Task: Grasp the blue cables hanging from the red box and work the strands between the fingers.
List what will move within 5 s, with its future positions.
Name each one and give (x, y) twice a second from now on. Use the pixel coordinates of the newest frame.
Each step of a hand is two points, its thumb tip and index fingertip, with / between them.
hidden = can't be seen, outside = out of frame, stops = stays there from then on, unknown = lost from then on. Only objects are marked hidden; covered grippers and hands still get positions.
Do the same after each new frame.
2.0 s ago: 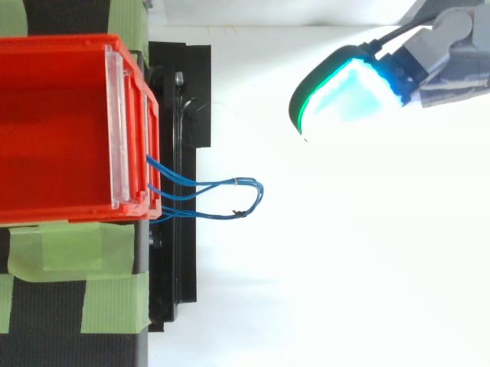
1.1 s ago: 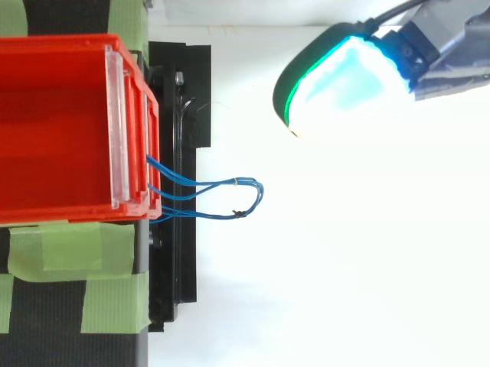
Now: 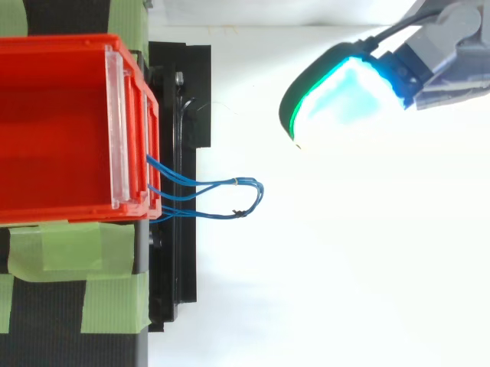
robot hand: (488, 241)/(301, 144) (488, 245)/(309, 156) (488, 229)/(312, 146) (488, 187)/(325, 114) (445, 197)/(295, 135) (410, 205)/(277, 141) (384, 204)/(257, 142) (356, 215)/(237, 152) (328, 234)/(217, 170) (299, 252)/(197, 187) (276, 264)/(177, 197)

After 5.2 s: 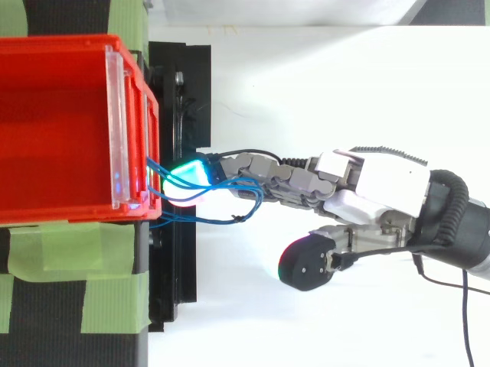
robot hand: (268, 266)/(169, 200) (262, 270)/(165, 200) (262, 271)/(165, 201) (260, 270)/(165, 198) (257, 271)/(165, 197) (256, 270)/(166, 197) (253, 264)/(172, 195) (242, 260)/(177, 193) (236, 264)/(171, 200) stops

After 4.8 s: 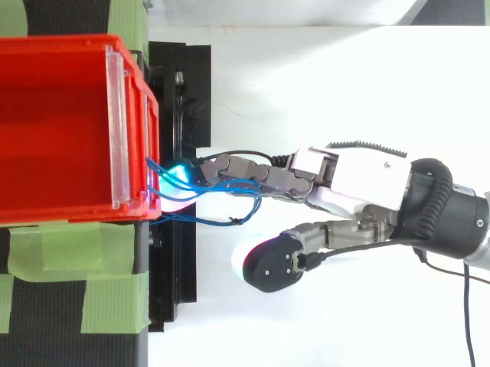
blue cable bundle: (205, 196) (208, 202) (212, 206) (237, 219) (235, 220) (228, 220) (217, 216) (229, 219) (233, 209) (233, 196) (235, 192)
robot hand: (234, 265)/(164, 208) (234, 265)/(164, 203) (234, 265)/(164, 202) (235, 271)/(164, 203) (235, 271)/(164, 203) (235, 271)/(164, 203) (233, 266)/(163, 200) (232, 262)/(162, 198) (232, 261)/(162, 197) (232, 259)/(162, 197) (232, 258)/(163, 201)

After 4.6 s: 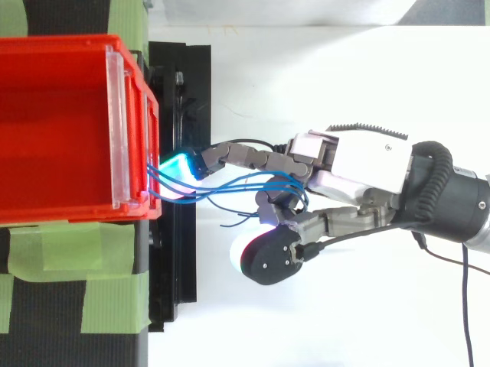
robot hand: (232, 259)/(162, 196) (232, 258)/(164, 202) (231, 256)/(166, 208) (229, 257)/(176, 220) (225, 258)/(187, 234) (222, 258)/(198, 248) stops

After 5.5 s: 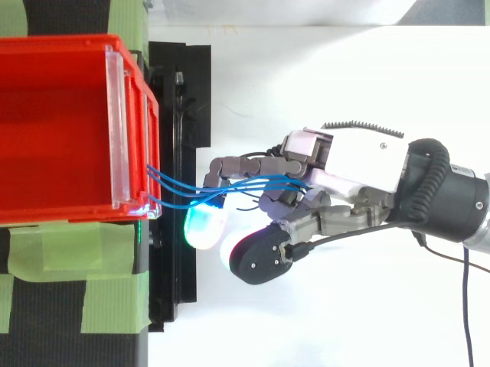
blue cable bundle: (237, 190) (237, 190) (241, 192) (248, 182) (251, 172) (254, 158) (255, 147) (255, 148) (257, 145) (258, 141) (259, 138)
robot hand: (222, 258)/(200, 248) (222, 258)/(200, 247) (225, 250)/(210, 247) (238, 233)/(218, 238) (252, 208)/(221, 218) (260, 170)/(223, 186) (259, 143)/(227, 165) (256, 148)/(231, 173) (249, 142)/(235, 172) (243, 135)/(236, 168) (237, 129)/(232, 162)

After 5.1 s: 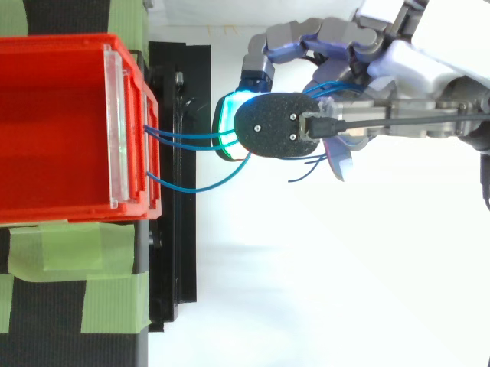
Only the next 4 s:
blue cable bundle: (259, 138) (259, 141) (258, 146) (257, 160) (255, 174) (249, 184) (245, 200) (246, 198) (248, 191)
robot hand: (236, 128)/(231, 161) (233, 134)/(232, 163) (230, 141)/(232, 168) (225, 160)/(229, 184) (218, 181)/(223, 200) (210, 195)/(217, 212) (209, 218)/(214, 236) (210, 217)/(215, 233) (209, 206)/(211, 222)

